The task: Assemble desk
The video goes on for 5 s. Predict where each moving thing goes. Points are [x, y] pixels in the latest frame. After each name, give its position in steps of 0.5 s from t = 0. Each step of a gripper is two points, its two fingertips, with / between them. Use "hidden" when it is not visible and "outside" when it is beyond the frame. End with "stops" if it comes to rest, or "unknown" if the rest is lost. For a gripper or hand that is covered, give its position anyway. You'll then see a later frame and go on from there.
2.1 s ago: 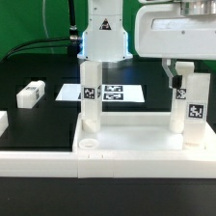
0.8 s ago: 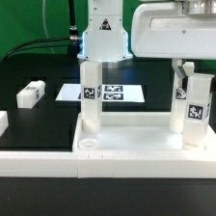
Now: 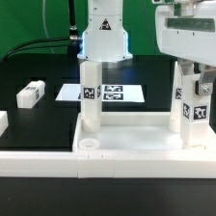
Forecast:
white desk leg: [196, 111] [196, 111] [196, 111] [196, 111] [193, 111] [190, 111] [189, 111] [192, 111] [195, 112] stops
white desk top: [142, 137] [142, 137] [142, 137] [142, 137] [139, 136] [136, 135] [134, 135] [137, 136] [140, 136] [142, 137] [142, 137]
white desk leg: [91, 92] [91, 92] [91, 92] [91, 92] [90, 92] [88, 91] [87, 90] [89, 91] [90, 92] stops
white desk leg: [182, 93] [182, 93] [182, 93] [182, 93] [180, 93] [178, 93] [177, 93] [179, 93] [180, 93] stops
gripper: [193, 88]/[203, 92] [184, 87]/[213, 95] [180, 87]/outside [174, 89]/outside [170, 91]/outside [176, 92]/[206, 90] [181, 91]/[201, 91] [184, 91]/[203, 93] [193, 90]/[209, 94] [199, 90]/[203, 94] [201, 91]/[201, 95]

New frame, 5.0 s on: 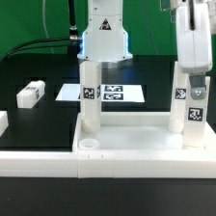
gripper: [201, 91]/[201, 95] [194, 89]/[214, 98] [182, 90]/outside [178, 91]/outside [188, 92]/[214, 92] [190, 92]/[210, 93] [189, 91]/[204, 94] [190, 91]/[201, 95] [198, 90]/[199, 93] [203, 90]/[198, 94] [203, 89]/[200, 96]

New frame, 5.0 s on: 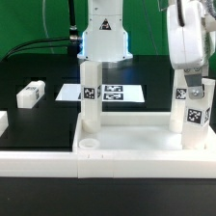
white desk leg: [197, 114] [197, 114] [197, 114] [197, 114] [197, 114] [197, 114] [197, 114] [196, 114] [192, 114] stops
white desk top: [142, 137] [142, 137] [142, 137] [142, 137] [142, 137] [142, 137] [142, 137] [139, 136] [135, 136] [137, 134] [138, 134]
white desk leg: [91, 92] [91, 92] [91, 92] [91, 92] [91, 92] [91, 92] [91, 92] [89, 92] [87, 91] [92, 89] [92, 88]
white desk leg: [182, 93] [182, 93] [182, 93] [182, 93] [182, 93] [182, 93] [182, 93] [180, 93] [177, 93] [181, 93] [181, 93]
gripper: [203, 89]/[200, 96] [191, 87]/[208, 95] [180, 88]/outside [174, 90]/outside [180, 90]/outside [183, 91]/outside [189, 96]/outside [187, 99]/[209, 92] [192, 97]/[203, 93] [186, 96]/[205, 95] [185, 95]/[207, 96]

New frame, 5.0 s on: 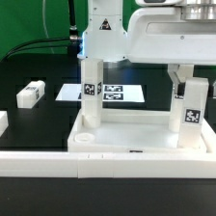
white desk leg: [193, 114] [172, 113] [178, 111] stops
white desk top: [138, 134] [127, 128] [128, 131] stops
white desk leg: [92, 88] [98, 79] [90, 85] stops
white desk leg: [181, 93] [181, 92] [177, 90] stops
gripper: [185, 95]/[207, 96] [167, 93]/[187, 97] [157, 82]/[194, 87] [89, 48]/[136, 49] [92, 48]/[139, 50] [19, 64]/[65, 67] [21, 65]/[66, 68] [0, 74]/[33, 77] [3, 75]/[35, 78] outside/[23, 85] [3, 86]/[33, 87]

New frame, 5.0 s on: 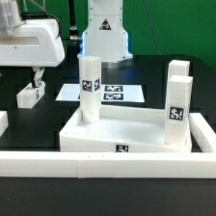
gripper: [3, 86]/[33, 87] [7, 85]/[38, 87] [14, 88]/[44, 88] [14, 88]/[44, 89] [6, 88]/[34, 90] [7, 86]/[35, 88] [10, 88]/[38, 88] [8, 91]/[37, 90] [12, 97]/[40, 96] [14, 98]/[36, 98] [18, 97]/[30, 97]

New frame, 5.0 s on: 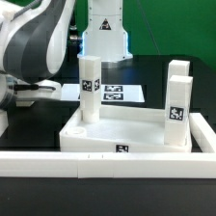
white desk leg: [30, 93] [30, 76] [29, 77] [34, 76] [37, 74] [35, 80] [40, 84] [53, 84] [64, 87] [73, 89] [76, 90]
gripper: [18, 97]/[30, 97] [19, 74]/[32, 73] [17, 79]/[30, 78] [23, 72]/[37, 73] [27, 62]/[42, 63] [23, 65]/[39, 66] [25, 64]/[42, 67] [40, 62]/[58, 64] [53, 61]/[72, 62] [63, 63]/[83, 65] [70, 66]/[89, 67]

